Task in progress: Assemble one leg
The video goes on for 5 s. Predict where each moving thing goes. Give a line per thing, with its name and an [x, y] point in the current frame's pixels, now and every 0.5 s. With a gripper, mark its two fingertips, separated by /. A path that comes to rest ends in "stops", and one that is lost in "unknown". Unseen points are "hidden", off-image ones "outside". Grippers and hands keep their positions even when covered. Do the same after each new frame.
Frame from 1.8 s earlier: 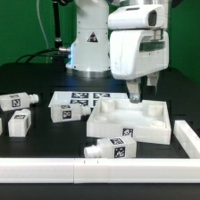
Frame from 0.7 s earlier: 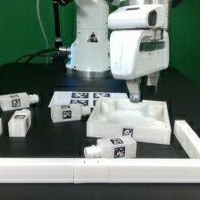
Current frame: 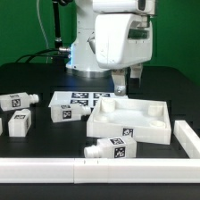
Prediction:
white table leg with tags: [112, 148] [112, 148] [112, 148] [112, 148] [112, 148] [106, 147] [74, 144] [50, 143] [39, 143] stops
gripper: [122, 94]/[132, 89] [112, 107]/[121, 99] [107, 144]/[117, 131] [115, 143]/[118, 132] [113, 154]/[116, 141] [111, 156]/[114, 145] [95, 150]/[96, 145] [47, 149]/[51, 144] [36, 150]/[44, 142] [63, 129]/[80, 122] [72, 116]/[95, 109]

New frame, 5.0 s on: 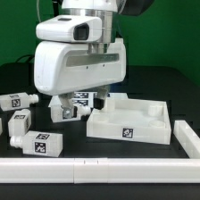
white square tabletop: [130, 121] [130, 121] [130, 121] [130, 121] [130, 121] [130, 121] [132, 120] [136, 124] [141, 134] [144, 141] [145, 142]
gripper: [72, 116]/[95, 109] [93, 104]/[124, 102] [93, 104]/[124, 102] [83, 101]/[116, 100] [82, 107]/[113, 106] [83, 123]/[114, 122] [93, 123]/[105, 122] [94, 123]/[97, 123] [96, 132]/[99, 132] [95, 144]/[99, 144] [95, 145]/[99, 145]

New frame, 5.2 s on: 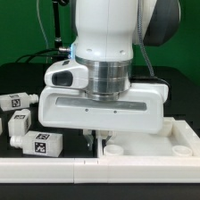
gripper: [96, 150]/[100, 150] [91, 151]/[105, 152] [80, 149]/[116, 152] [56, 115]/[95, 116] [30, 113]/[68, 113] [14, 104]/[51, 104] [3, 112]/[39, 111] [5, 114]/[39, 114] [7, 115]/[41, 116] [11, 118]/[44, 120] [11, 118]/[44, 120]

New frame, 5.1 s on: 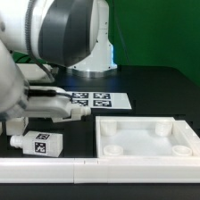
white table leg with tags: [17, 122] [17, 122] [17, 122] [17, 122] [17, 122] [19, 122] [27, 117] [57, 94] [75, 96] [127, 86] [146, 95]
gripper: [7, 117]/[40, 118] outside/[24, 109] outside/[29, 112] outside/[31, 118] [8, 116]/[39, 119] [9, 118]/[39, 121] [17, 119]/[30, 120] [49, 92]/[64, 94] [57, 100]/[74, 102] [116, 88]/[134, 90] [170, 101]/[188, 101]

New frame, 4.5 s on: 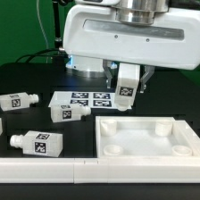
white table leg with tags: [127, 86] [146, 95] [165, 104] [181, 112] [185, 116] [189, 121] [189, 124] [187, 129] [187, 131] stops
gripper: [116, 88]/[134, 90] [170, 101]/[188, 101] [176, 109]/[194, 109] [170, 114]/[188, 115] [180, 124]/[198, 125] [183, 126]/outside [177, 125]/[195, 125] [176, 132]/[193, 133] [176, 134]/[194, 134] [167, 118]/outside [159, 114]/outside

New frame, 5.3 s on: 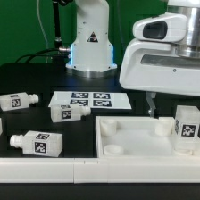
white square tabletop: [146, 142] [142, 140] [141, 140] [143, 142] [144, 142] stops
white table leg with tags: [187, 131] [182, 129] [179, 128] [183, 131] [185, 132] [185, 132] [185, 132] [183, 132] [184, 133] [186, 133] [186, 133]
gripper: [160, 118]/outside [168, 119]/[195, 123] [172, 120]/[190, 124] [176, 121]/[186, 128] [178, 120]/[186, 129] [173, 120]/outside [165, 124]/outside [177, 126]/[195, 131] [182, 126]/[193, 133] [188, 127]/[192, 134] [175, 122]/outside

